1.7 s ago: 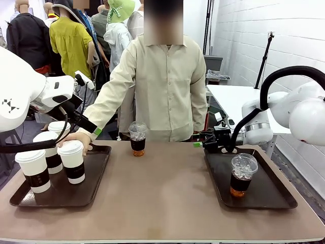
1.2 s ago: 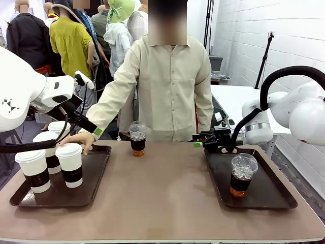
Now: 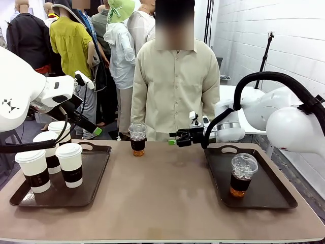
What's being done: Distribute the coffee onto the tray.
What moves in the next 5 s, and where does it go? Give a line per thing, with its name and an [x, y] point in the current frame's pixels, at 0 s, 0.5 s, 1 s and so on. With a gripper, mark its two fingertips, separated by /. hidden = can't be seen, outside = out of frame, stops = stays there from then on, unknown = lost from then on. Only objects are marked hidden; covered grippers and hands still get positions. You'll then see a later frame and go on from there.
robot's right gripper: [169, 136]/[168, 143] [165, 137]/[164, 144] [165, 137]/[164, 144] [159, 137]/[158, 144] [151, 138]/[150, 145] [146, 140]/[145, 147] [146, 140]/[144, 146] [144, 140]/[142, 147] [142, 139]/[139, 146] [139, 140]/[137, 147] [138, 140]/[136, 146]

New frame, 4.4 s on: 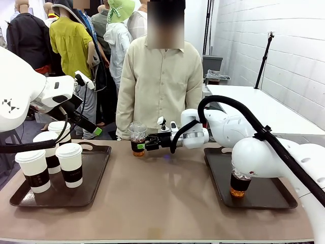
clear plastic iced coffee cup: [138, 139] [138, 139] [137, 139] [137, 140] [137, 140] [137, 139] [143, 131] [160, 124] [175, 127] [179, 129] [186, 130]
robot's right gripper: [140, 140]/[138, 147] [138, 140]/[136, 146] [137, 140]/[135, 146] [136, 140]/[134, 145] [136, 140]/[134, 145] [136, 140]/[135, 144] [138, 130]/[137, 133] [156, 124]/[156, 127] [177, 129]/[177, 131] [176, 131]/[177, 133] [184, 131]/[184, 134]

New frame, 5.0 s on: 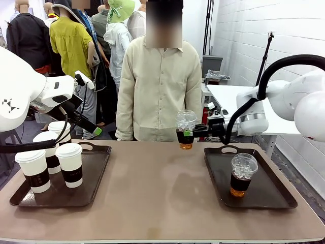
clear plastic iced coffee cup: [186, 130] [204, 132] [213, 136] [221, 141] [225, 146] [224, 150] stops
robot's right gripper: [184, 131]/[184, 134] [201, 133]/[201, 136] [211, 139]/[210, 142] [220, 142]/[219, 146] [223, 147]/[223, 151] [222, 151]/[222, 155] [221, 151]/[221, 156] [223, 151]/[223, 157] [225, 150]/[225, 157] [232, 152]/[232, 158] [238, 154]/[237, 161]

